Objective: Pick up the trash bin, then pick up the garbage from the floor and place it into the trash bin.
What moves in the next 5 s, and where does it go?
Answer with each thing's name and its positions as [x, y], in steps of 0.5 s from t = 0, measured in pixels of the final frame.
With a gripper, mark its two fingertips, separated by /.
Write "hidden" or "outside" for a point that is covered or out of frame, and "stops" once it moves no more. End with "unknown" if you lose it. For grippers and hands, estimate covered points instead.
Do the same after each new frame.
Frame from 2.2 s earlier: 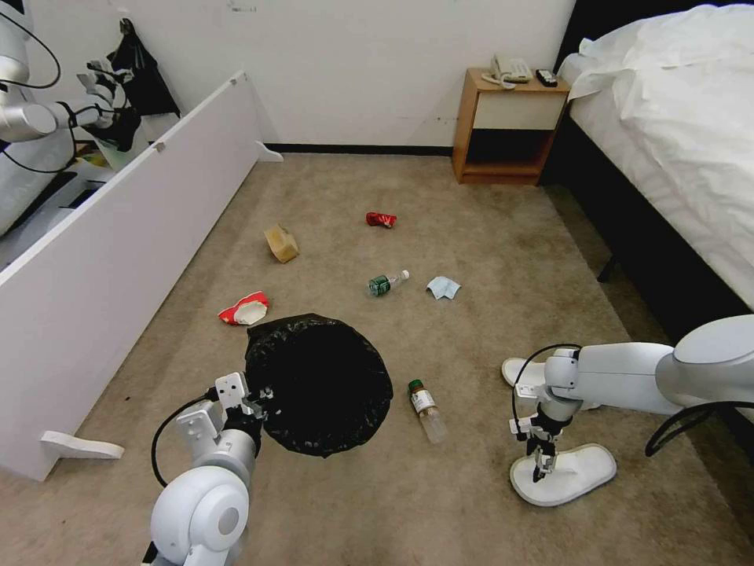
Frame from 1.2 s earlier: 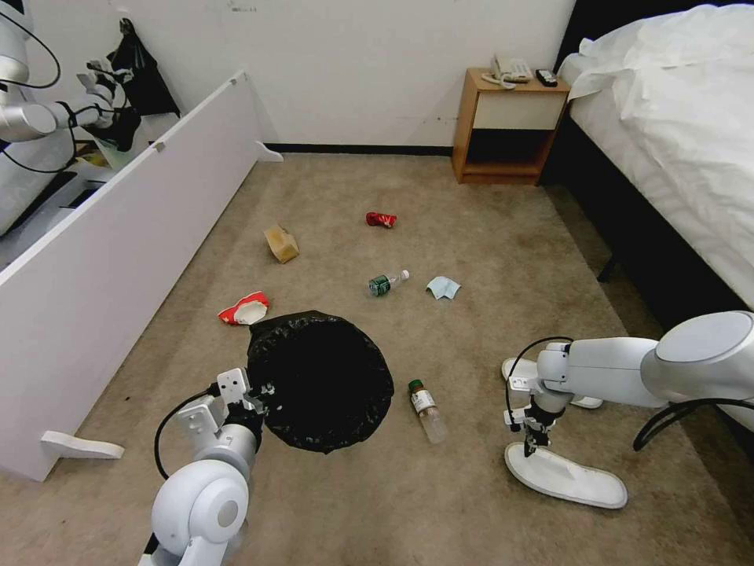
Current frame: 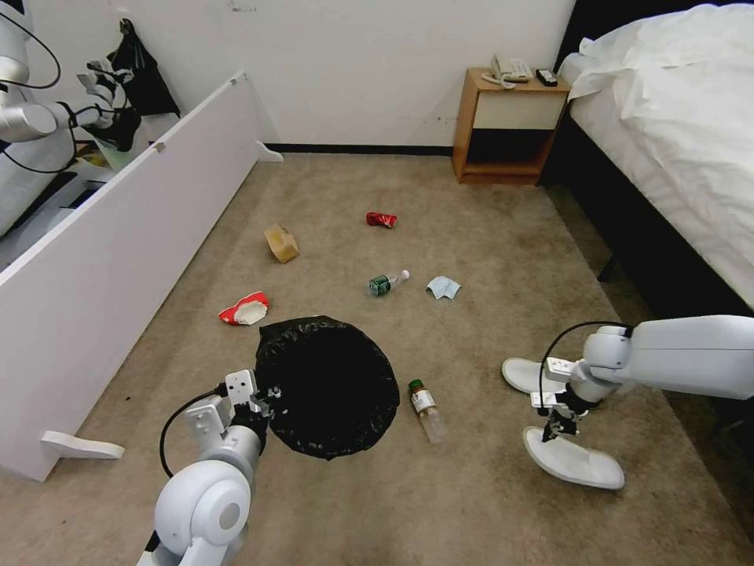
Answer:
trash bin with black liner: [328, 387] [332, 393] [337, 400] [337, 403] [338, 403] [336, 401] [349, 403] [365, 407] [372, 405] stops
white slipper: [574, 460] [598, 462] [609, 452] [568, 419] [531, 376] [497, 326] [440, 284] [376, 288] [319, 345] [329, 377] [348, 387]
robot's left gripper: [277, 378]/[277, 377] [283, 382]/[283, 382] [289, 387]/[290, 387] [288, 390]/[289, 390] [292, 390]/[293, 390] [290, 387]/[290, 387] [303, 387]/[303, 387] [321, 392]/[322, 392] [327, 388]/[328, 388] stops
robot's right gripper: [541, 437]/[541, 438] [572, 440]/[572, 440] [591, 427]/[591, 427] [556, 395]/[556, 395] [526, 351]/[525, 351] [503, 307]/[503, 308] [449, 251]/[449, 252] [376, 250]/[375, 250] [306, 320]/[306, 321] [328, 359]/[328, 359] [352, 364]/[352, 365]

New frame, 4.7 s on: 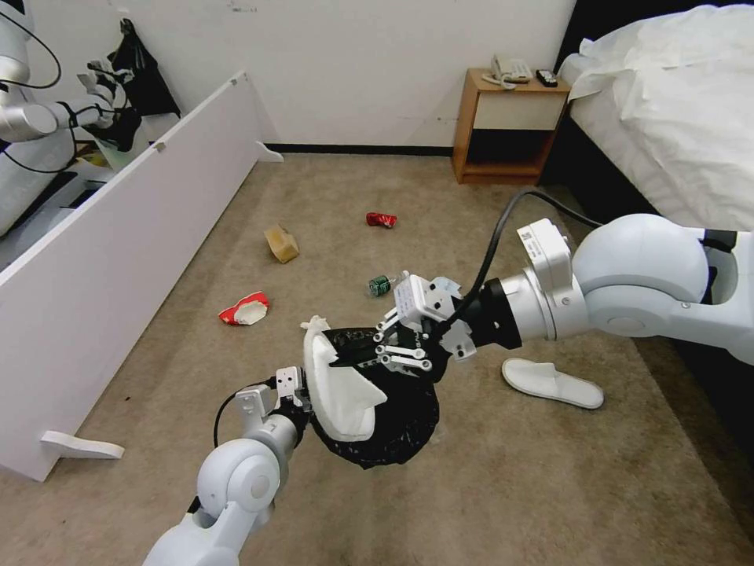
trash bin with black liner: [373, 399] [374, 402] [376, 400] [376, 398] [376, 401] [368, 403] [359, 402] [356, 398] [351, 390] [345, 391] [341, 392]
white slipper: [341, 386] [353, 389] [344, 422] [348, 423] [354, 421] [346, 423] [337, 422] [333, 417] [327, 412] [320, 413] [316, 415]
robot's left gripper: [326, 383]/[326, 382] [329, 387]/[329, 387] [330, 385]/[330, 385] [331, 383]/[331, 383] [331, 384]/[331, 384] [324, 391]/[324, 391] [312, 387]/[312, 387] [309, 384]/[309, 384] [303, 377]/[304, 377] [297, 379]/[298, 379] [291, 383]/[291, 383]
robot's right gripper: [341, 361]/[341, 362] [355, 364]/[355, 364] [347, 364]/[348, 378] [362, 350]/[367, 402] [377, 336]/[383, 402] [459, 290]/[454, 349] [537, 278]/[510, 324] [546, 286]/[515, 331] [566, 292]/[526, 336] [579, 308]/[532, 352] [578, 320]/[529, 360]

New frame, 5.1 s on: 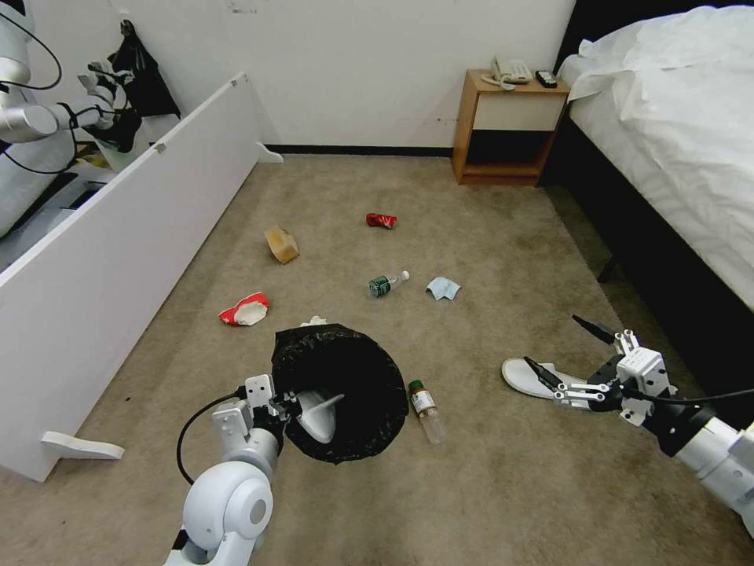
trash bin with black liner: [341, 393] [341, 391] [342, 389] [341, 388] [341, 387] [338, 388] [318, 387] [294, 383] [291, 383] [287, 382] [284, 382]
white slipper: [316, 415] [317, 412] [318, 410] [317, 409] [316, 408] [314, 409] [295, 410] [272, 407] [269, 406] stops
coffee bottle with green cap: [428, 412] [428, 412] [431, 418] [447, 452] [457, 475] stops
robot's left gripper: [291, 382]/[292, 382] [293, 381]/[294, 381] [293, 378]/[294, 378] [292, 377]/[292, 377] [292, 376]/[292, 376] [290, 376]/[290, 376] [271, 381]/[271, 381] [241, 375]/[241, 375] stops
robot's right gripper: [578, 320]/[529, 360] [579, 319]/[531, 360] [576, 320]/[530, 363] [576, 320]/[531, 364] [574, 319]/[529, 364] [568, 324]/[524, 367] [553, 350]/[513, 380] [509, 386]/[470, 394] [452, 415]/[413, 415] [441, 435]/[402, 431] [469, 461]/[429, 462]

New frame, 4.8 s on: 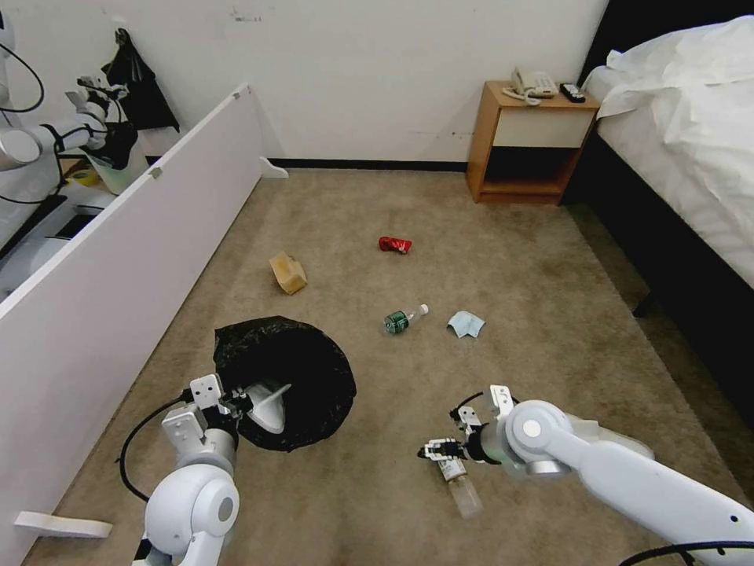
trash bin with black liner: [285, 382] [282, 381] [278, 380] [275, 380] [275, 379] [275, 378] [274, 377] [274, 377] [277, 378] [290, 384] [309, 397]
white slipper: [265, 406] [262, 405] [259, 404] [256, 403] [256, 402] [256, 401] [255, 401] [255, 401] [258, 402] [270, 408] [287, 419]
coffee bottle with green cap: [457, 479] [456, 480] [455, 480] [454, 481] [455, 481] [456, 480] [456, 479] [457, 477] [461, 473] [508, 445] [567, 370]
robot's left gripper: [236, 379]/[236, 379] [235, 377]/[235, 377] [231, 376]/[232, 376] [226, 375]/[227, 375] [227, 377]/[227, 376] [226, 375]/[226, 375] [227, 374]/[227, 374] [225, 374]/[225, 374] [229, 373]/[229, 373] [240, 377]/[241, 377] [264, 392]/[265, 392]
robot's right gripper: [456, 451]/[416, 449] [478, 465]/[438, 468] [472, 467]/[432, 470] [467, 477]/[428, 481] [473, 479]/[434, 483] [470, 480]/[432, 483] [469, 480]/[436, 483] [461, 479]/[445, 480] [461, 478]/[446, 479] [494, 448]/[484, 449] [571, 358]/[558, 360]

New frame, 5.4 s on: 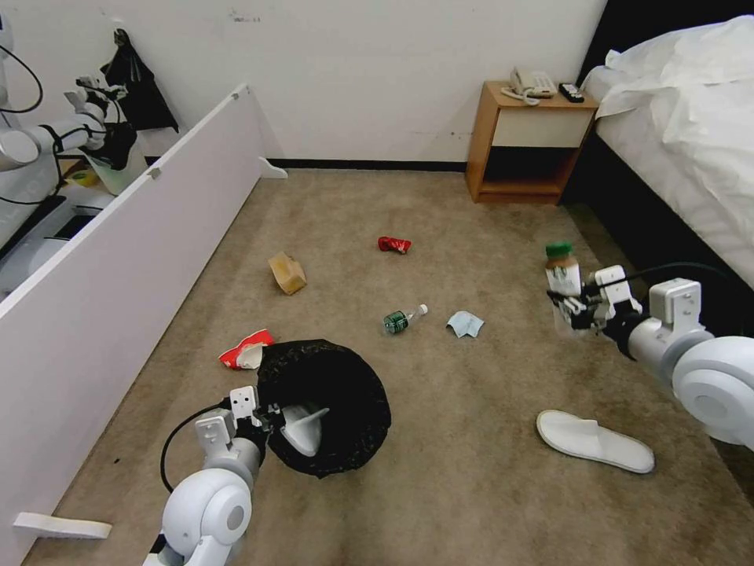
trash bin with black liner: [324, 407] [347, 412] [372, 409] [402, 410] [417, 404] [416, 401] [419, 400] [419, 398] [418, 397] [412, 398] [396, 401]
white slipper: [302, 428] [325, 433] [352, 429] [381, 429] [395, 424] [394, 421] [398, 420] [398, 419] [396, 419] [389, 420] [374, 422]
coffee bottle with green cap: [567, 291] [537, 233] [504, 204] [470, 216] [444, 281] [429, 314] [419, 337] [416, 347] [419, 375] [420, 414] [407, 418]
robot's left gripper: [277, 397]/[278, 396] [297, 401]/[298, 401] [327, 395]/[327, 395] [357, 393]/[357, 393] [370, 389]/[370, 388] [370, 384]/[370, 384] [373, 382]/[373, 382] [373, 382]/[373, 382] [372, 381]/[372, 381] [372, 382]/[372, 382] [366, 384]/[366, 384]
robot's right gripper: [563, 284]/[550, 288] [537, 231]/[523, 239] [499, 202]/[485, 215] [460, 219]/[447, 237] [438, 269]/[428, 288] [423, 309]/[415, 326] [414, 332]/[407, 349] [412, 342]/[405, 360] [424, 328]/[402, 381] [429, 324]/[403, 390] [433, 310]/[406, 380]

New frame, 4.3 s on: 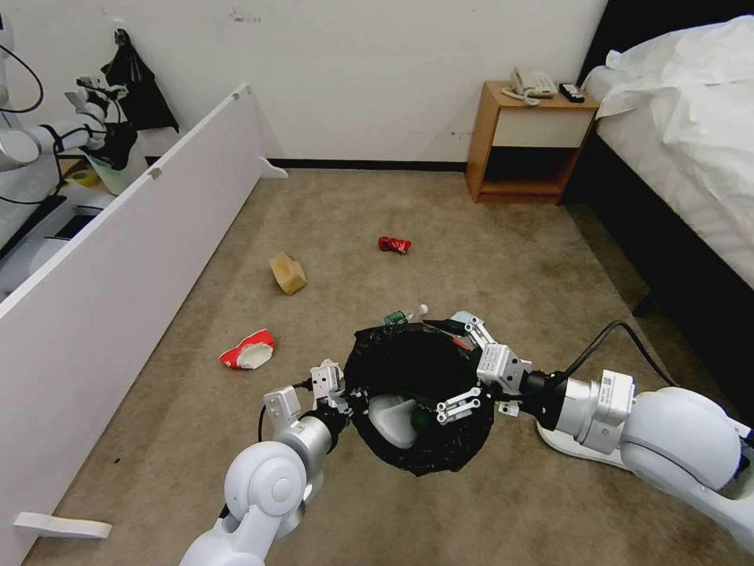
trash bin with black liner: [418, 397] [403, 400] [387, 402] [371, 404] [364, 413] stops
white slipper: [395, 420] [380, 421] [366, 423] [351, 424] [344, 434] stops
coffee bottle with green cap: [425, 413] [412, 416] [399, 420] [385, 423] [378, 433] [374, 435] stops
robot's left gripper: [372, 382]/[372, 382] [371, 382]/[372, 382] [345, 391]/[345, 391] [326, 394]/[326, 394] [316, 399]/[317, 399] [315, 409]/[315, 409] [314, 401]/[314, 401] stops
robot's right gripper: [429, 324]/[403, 389] [428, 323]/[402, 390] [444, 279]/[412, 350] [474, 236]/[432, 300] [517, 231]/[471, 277] [545, 271]/[501, 304] [574, 303]/[528, 328] [580, 313]/[533, 335] [582, 312]/[535, 333] [588, 319]/[541, 339] [585, 318]/[538, 338]

